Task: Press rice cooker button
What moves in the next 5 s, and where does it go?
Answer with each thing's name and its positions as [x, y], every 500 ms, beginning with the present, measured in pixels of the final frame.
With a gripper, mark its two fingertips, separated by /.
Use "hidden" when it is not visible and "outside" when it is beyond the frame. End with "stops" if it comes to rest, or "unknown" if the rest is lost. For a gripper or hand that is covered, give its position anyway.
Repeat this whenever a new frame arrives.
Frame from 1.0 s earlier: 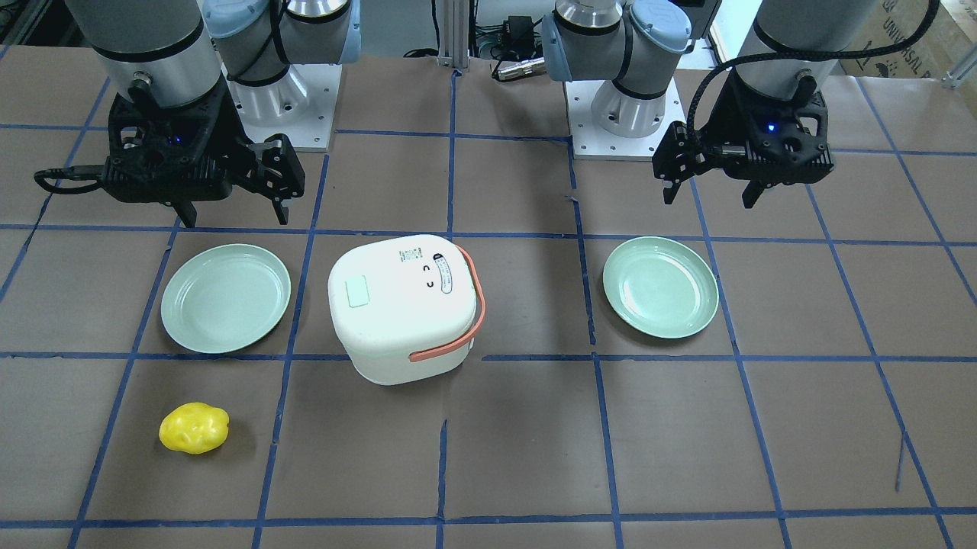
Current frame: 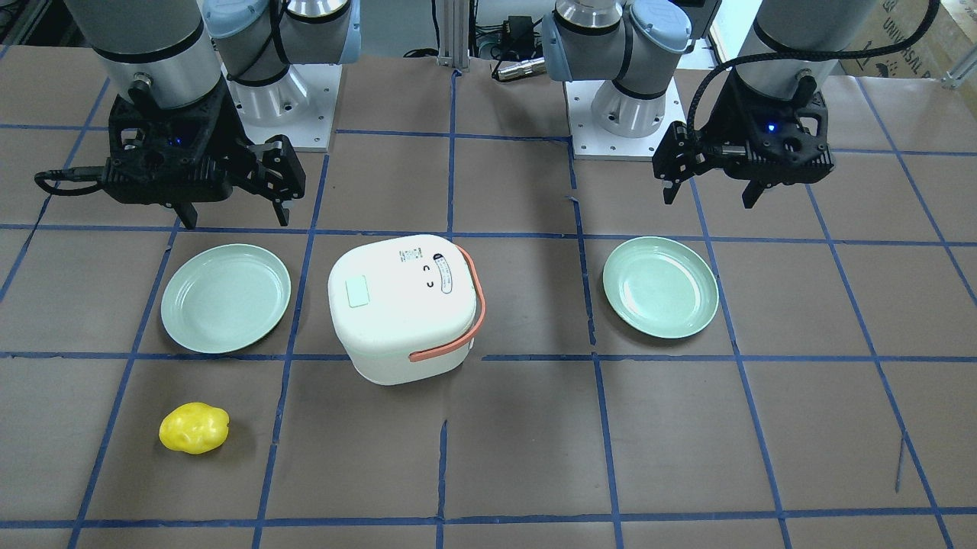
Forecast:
left gripper: [189, 227]/[282, 224] [192, 228]/[285, 225] [208, 233]/[292, 230] [256, 247]/[310, 246] [304, 262]/[329, 261] [334, 274]/[342, 274] [342, 283]/[349, 283] [348, 291]/[356, 291] stops

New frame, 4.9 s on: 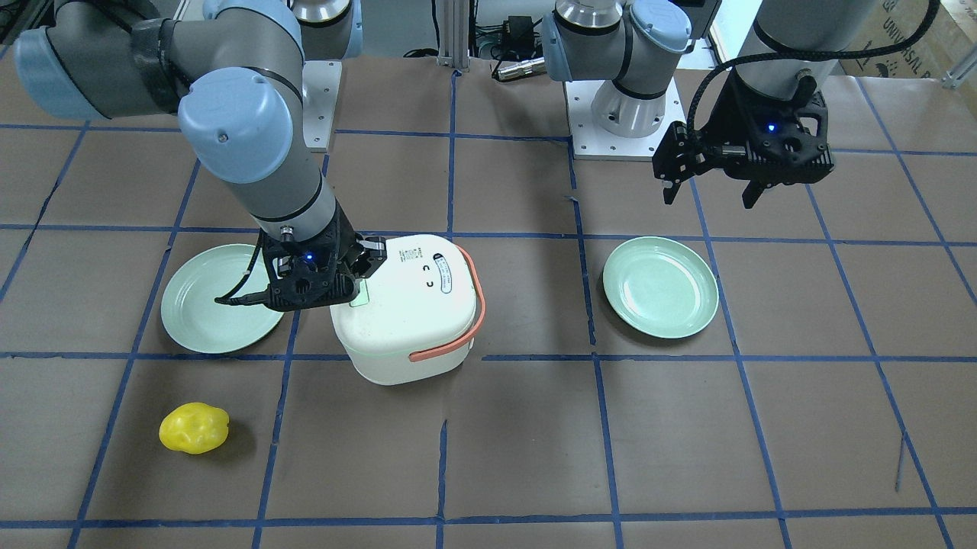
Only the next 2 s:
white rice cooker lid: [401, 290] [402, 287] [403, 284] [428, 265] [454, 246]
left gripper: [353, 294]/[360, 294] [343, 286]/[359, 284] [334, 278]/[357, 274] [270, 265]/[325, 261] [205, 252]/[293, 248]

